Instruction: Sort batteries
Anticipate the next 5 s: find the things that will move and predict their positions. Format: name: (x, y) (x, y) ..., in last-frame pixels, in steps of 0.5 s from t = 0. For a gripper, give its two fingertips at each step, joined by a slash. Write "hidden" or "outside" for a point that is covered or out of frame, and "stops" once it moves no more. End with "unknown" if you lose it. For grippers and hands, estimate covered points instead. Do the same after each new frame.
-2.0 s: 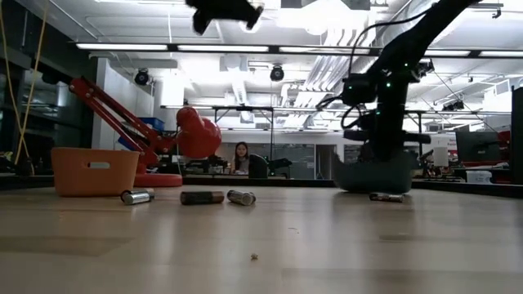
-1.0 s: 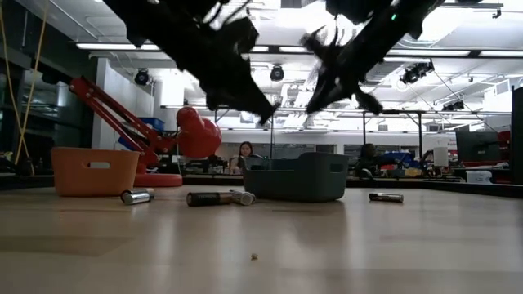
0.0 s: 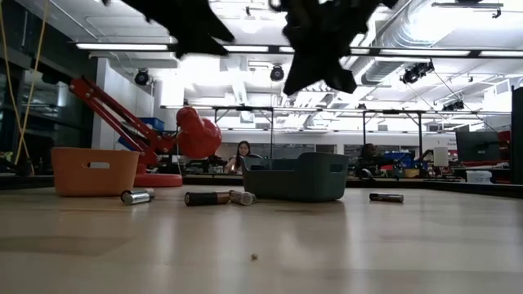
dark green basket: (295, 177) (295, 177) (295, 177) (288, 177) (280, 177) (275, 176) (276, 175) (273, 177) (268, 177) (264, 177) (262, 177)
robot's left gripper: (229, 54)/(234, 42) (204, 28)/(208, 12) (207, 33)/(211, 16) stops
robot's right gripper: (287, 98)/(287, 99) (284, 151)/(297, 153) (282, 180)/(296, 180) (268, 197)/(282, 197) (263, 188)/(278, 189) (252, 168)/(266, 170) (257, 197)/(271, 196) (254, 186)/(255, 186) (246, 183)/(247, 183) (243, 192)/(255, 191) (252, 195)/(253, 195)

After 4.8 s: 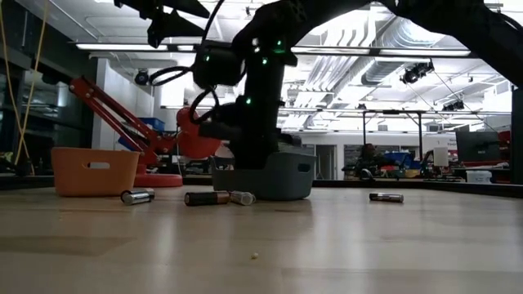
dark green basket: (263, 177) (261, 177) (257, 177) (257, 177) (260, 177) (262, 177) (262, 177) (262, 177) (264, 177) (271, 177) (277, 177)
cylindrical battery: hidden hidden hidden hidden hidden (173, 103) (120, 101) hidden hidden hidden hidden
robot's left gripper: (206, 34)/(209, 17) (205, 34)/(209, 17) (206, 34)/(209, 17) (206, 34)/(209, 17) (206, 21)/(209, 4) outside outside outside outside outside outside
robot's right gripper: (249, 196)/(254, 196) (251, 196)/(252, 196) (247, 197)/(248, 197) (244, 199)/(255, 198) (252, 187)/(254, 186) (170, 105)/(171, 107) (116, 92)/(123, 100) (147, 103)/(165, 121) (271, 165)/(282, 166) (261, 165)/(270, 166) (269, 186)/(278, 184)

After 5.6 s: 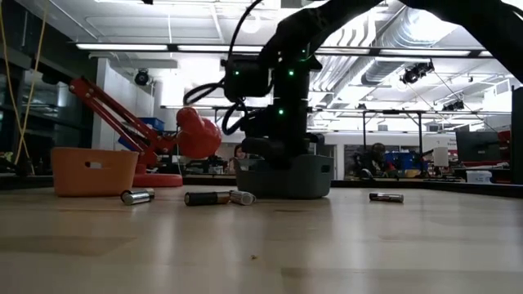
cylindrical battery: hidden hidden hidden hidden hidden hidden hidden (221, 130) (127, 78) hidden hidden
robot's right gripper: (283, 198)/(290, 194) (284, 198)/(285, 198) (277, 183)/(277, 183) (269, 182)/(270, 182) (273, 197)/(282, 194) (284, 195)/(285, 195) (277, 169)/(278, 168) (212, 124)/(213, 125) (123, 82)/(126, 85) (124, 73)/(140, 93) (260, 137)/(266, 140)

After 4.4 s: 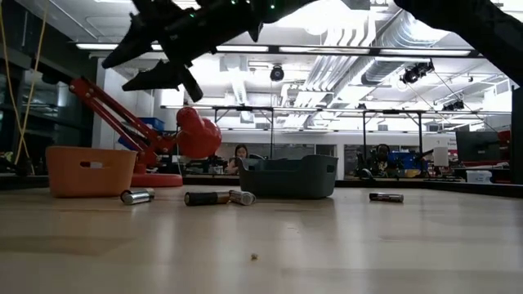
dark green basket: (288, 177) (288, 177) (288, 177) (288, 177) (288, 177) (289, 177) (289, 177) (292, 177) (307, 178) stops
robot's right gripper: (109, 65)/(126, 86) (241, 130)/(248, 133) (307, 160)/(313, 162) (314, 170)/(321, 169) (307, 190)/(312, 184) (311, 198)/(312, 196) (295, 167)/(295, 167) (313, 178)/(313, 175) (325, 200)/(324, 196) (334, 198)/(333, 195) (295, 165)/(295, 165)

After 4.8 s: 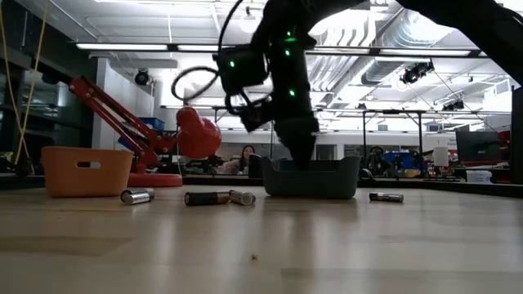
robot's right gripper: (306, 177)/(306, 177) (293, 155)/(293, 155) (296, 154)/(296, 154) (301, 145)/(301, 145) (297, 158)/(301, 158) (298, 157)/(304, 159) (294, 158)/(302, 160) (307, 185)/(314, 181) (302, 194)/(310, 189) (309, 208)/(310, 207) (311, 208)/(312, 206)

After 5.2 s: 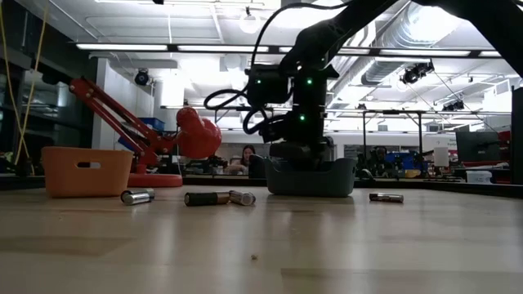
orange basket: (87, 172) (87, 172) (87, 172) (87, 172) (87, 172) (84, 171) (84, 171) (84, 171) (128, 173) (163, 174) (167, 174)
cylindrical battery: hidden hidden hidden (199, 93) (118, 83) hidden hidden hidden hidden hidden hidden
robot's left gripper: outside outside outside outside outside outside (153, 53)/(156, 47) (104, 161)/(105, 161) (162, 180)/(162, 180) (219, 140)/(219, 140) (221, 71)/(221, 71)
robot's right gripper: (311, 206)/(312, 205) (298, 179)/(298, 178) (305, 163)/(306, 162) (197, 96)/(198, 97) (114, 77)/(116, 80) (115, 59)/(130, 89) (268, 107)/(275, 111) (382, 98)/(382, 98) (406, 107)/(406, 107) (369, 117)/(369, 118) (320, 160)/(320, 160)

